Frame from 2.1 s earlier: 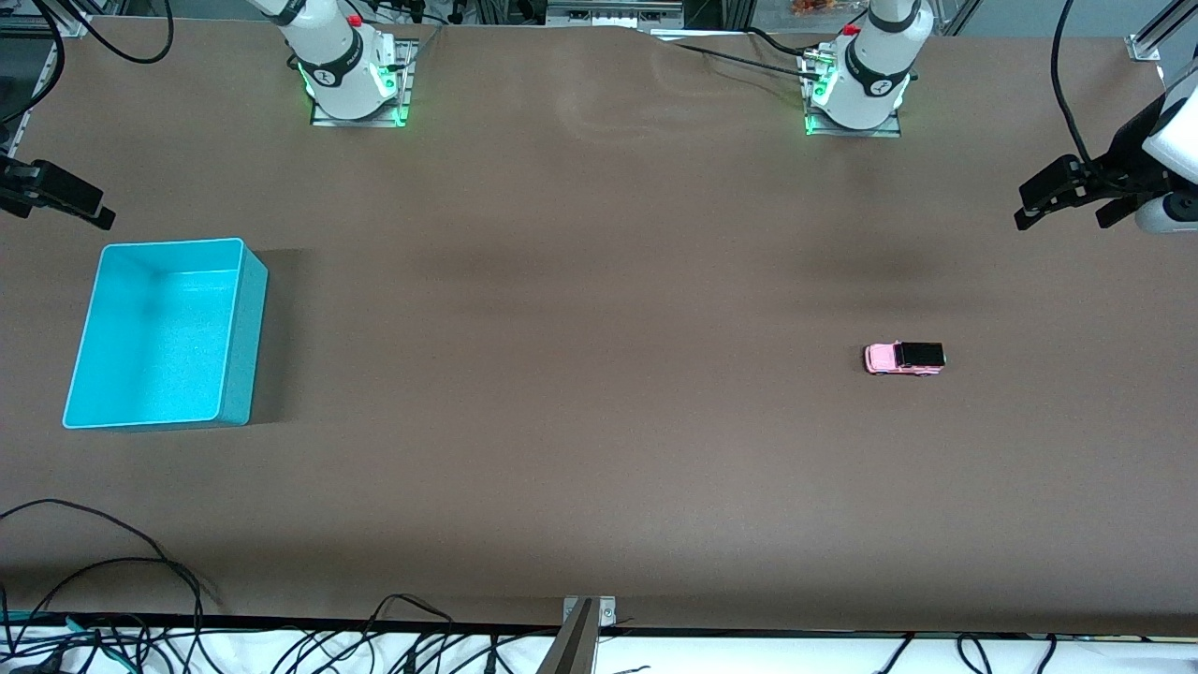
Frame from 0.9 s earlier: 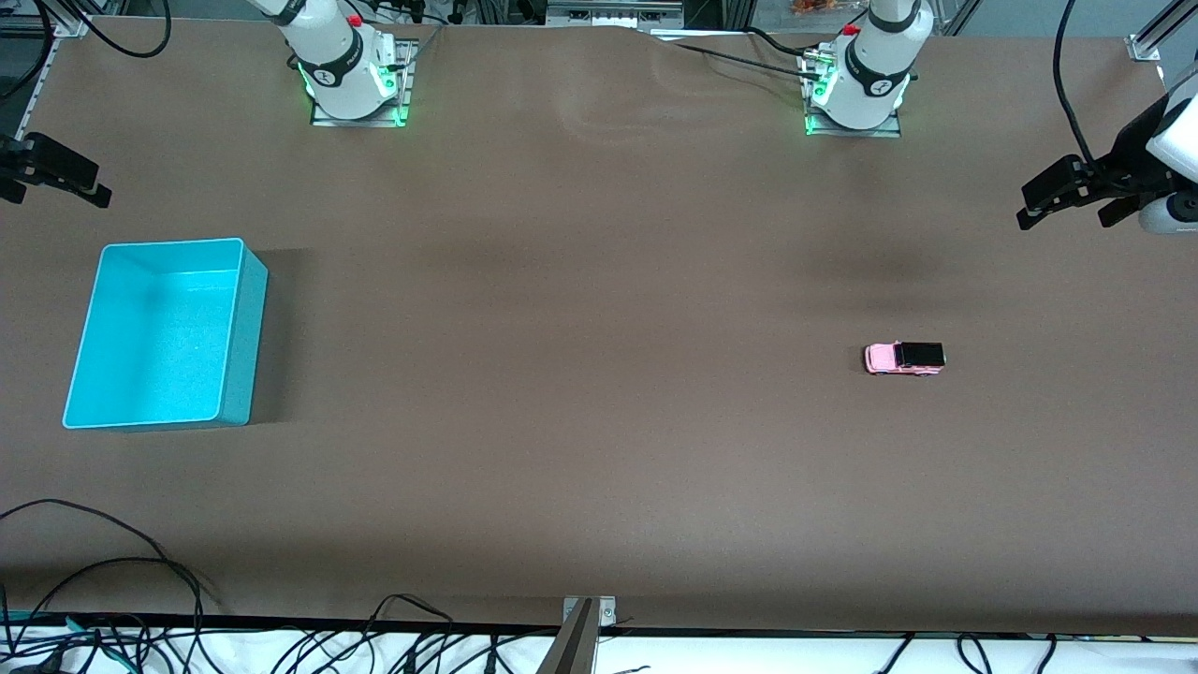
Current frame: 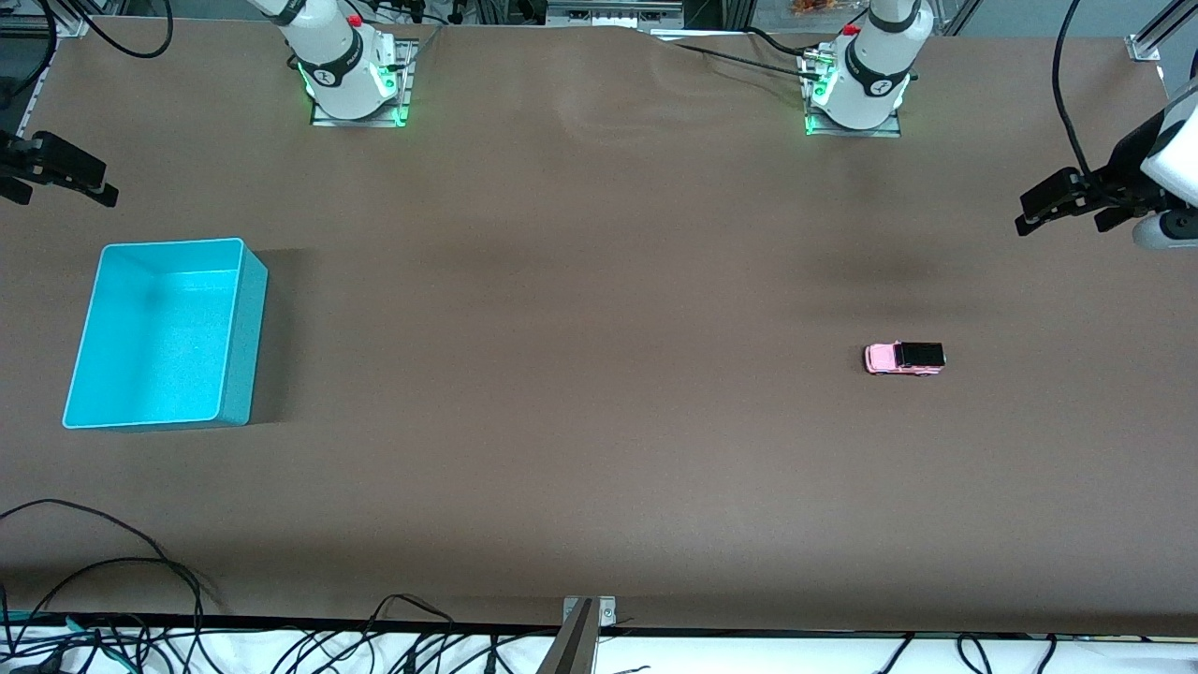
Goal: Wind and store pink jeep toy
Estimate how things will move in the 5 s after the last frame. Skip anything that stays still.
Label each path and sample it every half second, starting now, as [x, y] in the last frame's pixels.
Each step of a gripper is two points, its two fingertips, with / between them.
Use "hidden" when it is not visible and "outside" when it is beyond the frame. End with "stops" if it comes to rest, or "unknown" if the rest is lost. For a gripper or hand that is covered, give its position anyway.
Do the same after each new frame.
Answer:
pink toy jeep: [904, 358] [904, 358] [904, 358] [904, 358] [904, 358] [904, 358] [904, 358] [903, 356] [897, 350] stops
robot's left gripper: [1021, 227]/[1094, 224] [1001, 265]/[1068, 260] [958, 303]/[1017, 299] [919, 331]/[972, 326] [895, 334]/[945, 341] [907, 324]/[940, 364] [914, 325]/[924, 372] [908, 327]/[915, 370] [907, 338]/[907, 363] [888, 330]/[887, 354] [901, 332]/[902, 357]

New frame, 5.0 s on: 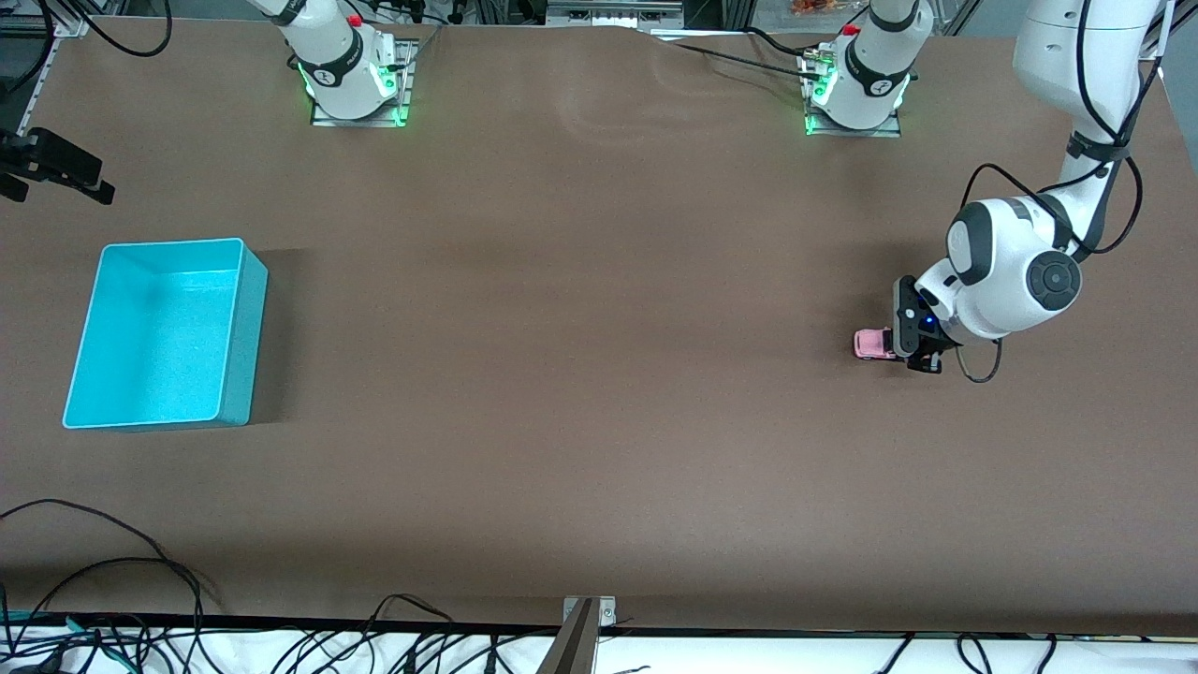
pink toy jeep: [893, 344] [930, 346] [967, 344] [1004, 340] [1004, 339] [981, 337] [915, 335] [799, 330] [642, 322] [463, 310] [320, 301]
robot's left gripper: [901, 332]/[902, 357] [938, 332]/[941, 356] [974, 330]/[977, 354] [1017, 327]/[1019, 351] [1008, 317]/[1010, 353] [1011, 303]/[1009, 351] [1059, 296]/[1060, 349] [1077, 328]/[1085, 383] [1086, 329]/[1095, 386] [1088, 327]/[1109, 384] [1086, 318]/[1120, 376]

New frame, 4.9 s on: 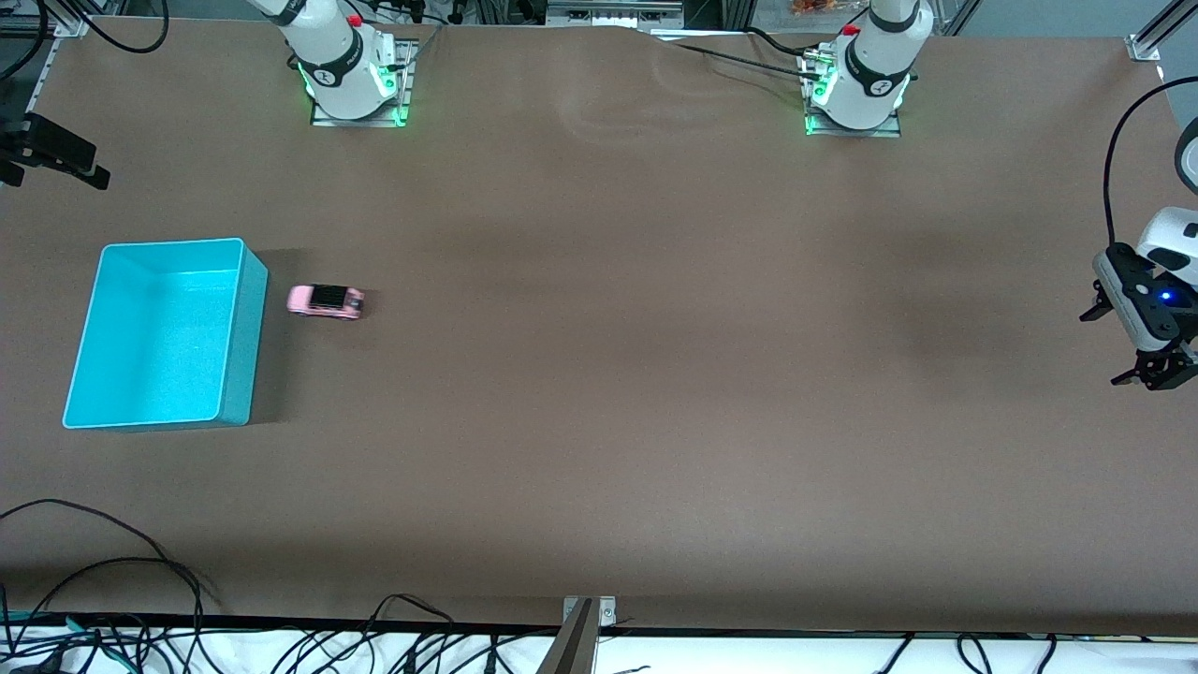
pink toy jeep: [326, 301] [296, 298] stops
robot's left gripper: [1088, 322]/[1118, 380] [1077, 309]/[1125, 364] [1057, 265]/[1119, 308] [1035, 211]/[1105, 232] [1013, 195]/[1085, 201] [998, 202]/[1072, 202] [998, 205]/[1072, 204] [1001, 211]/[1074, 210] [1004, 228]/[1079, 227] [1015, 228]/[1090, 226] [1015, 228]/[1090, 226]
robot's right gripper: [24, 179]/[103, 181] [39, 180]/[118, 182] [47, 183]/[127, 185] [49, 185]/[128, 187] [95, 224]/[168, 223] [147, 274]/[214, 264] [216, 299]/[271, 272] [249, 302]/[286, 264] [273, 315]/[295, 271] [296, 316]/[312, 274] [304, 311]/[313, 288]

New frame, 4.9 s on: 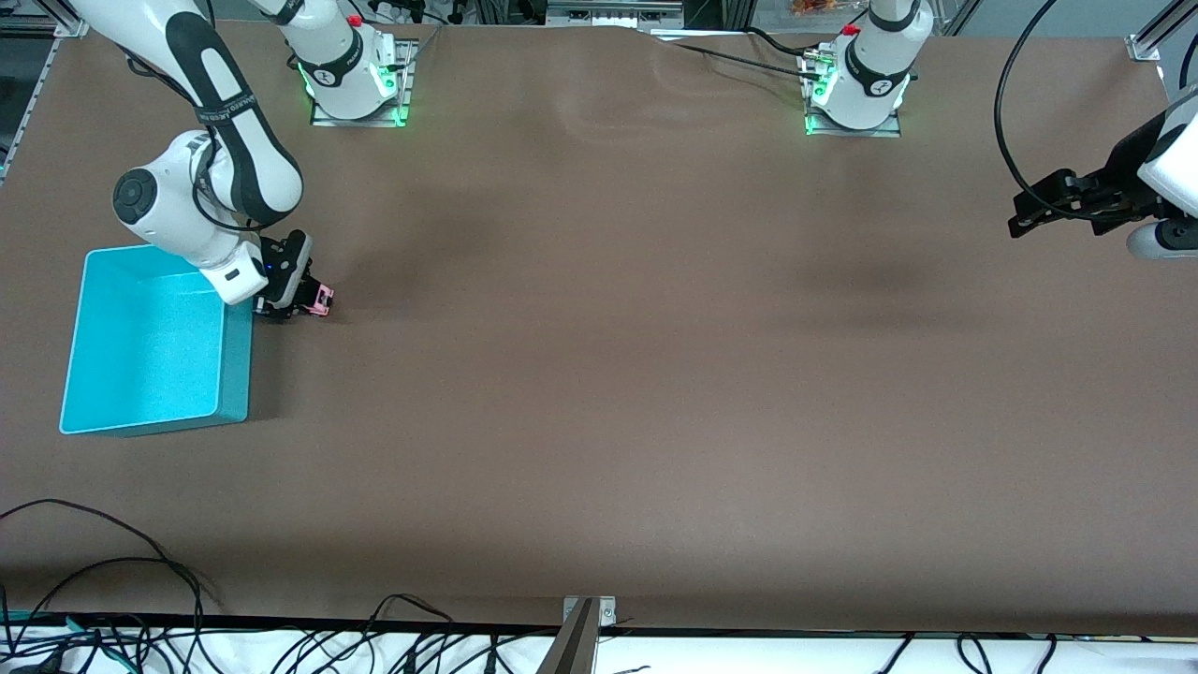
pink toy jeep: [296, 300] [286, 311] [258, 292] [194, 281] [153, 279] [173, 282] [188, 288] [197, 292] stops
robot's right gripper: [304, 312]/[314, 285] [293, 324]/[303, 300] [261, 304]/[273, 277] [202, 294]/[212, 265] [159, 288]/[162, 259] [186, 293]/[186, 267] [208, 298]/[207, 273] [199, 309]/[201, 270] [172, 297]/[188, 252] [162, 308]/[201, 259] [142, 292]/[200, 251]

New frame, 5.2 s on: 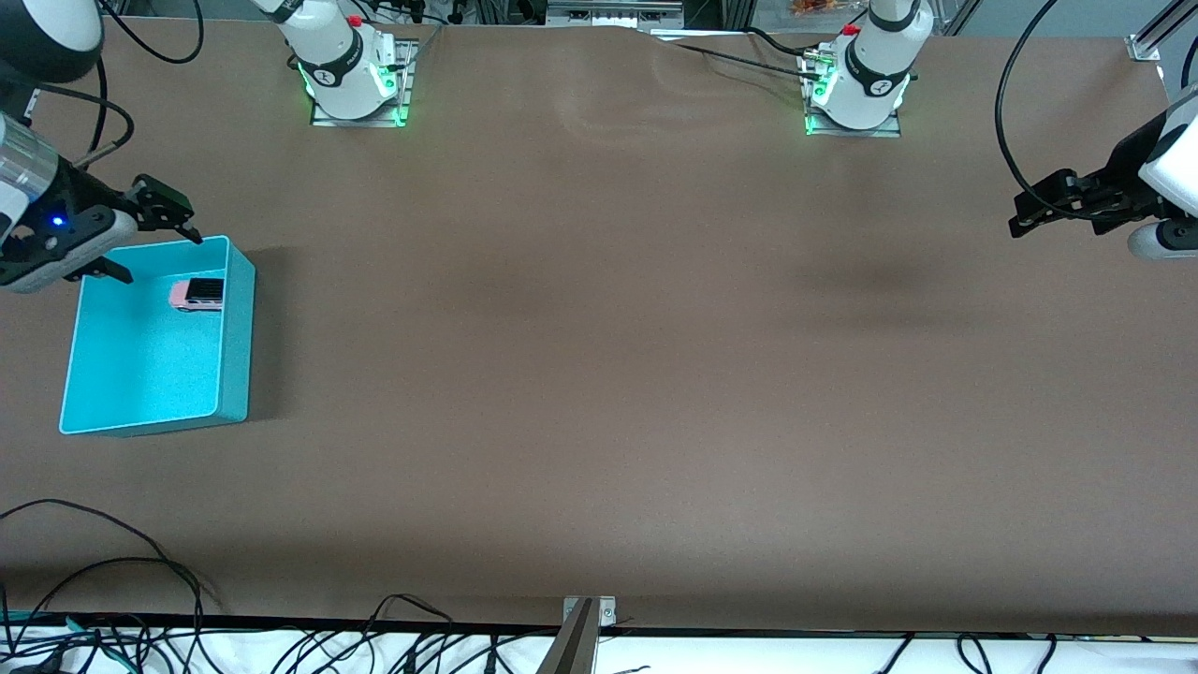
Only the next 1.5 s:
robot's right gripper: [131, 276]/[194, 239] [94, 232]/[170, 217] [55, 210]/[138, 202] [46, 202]/[131, 197]

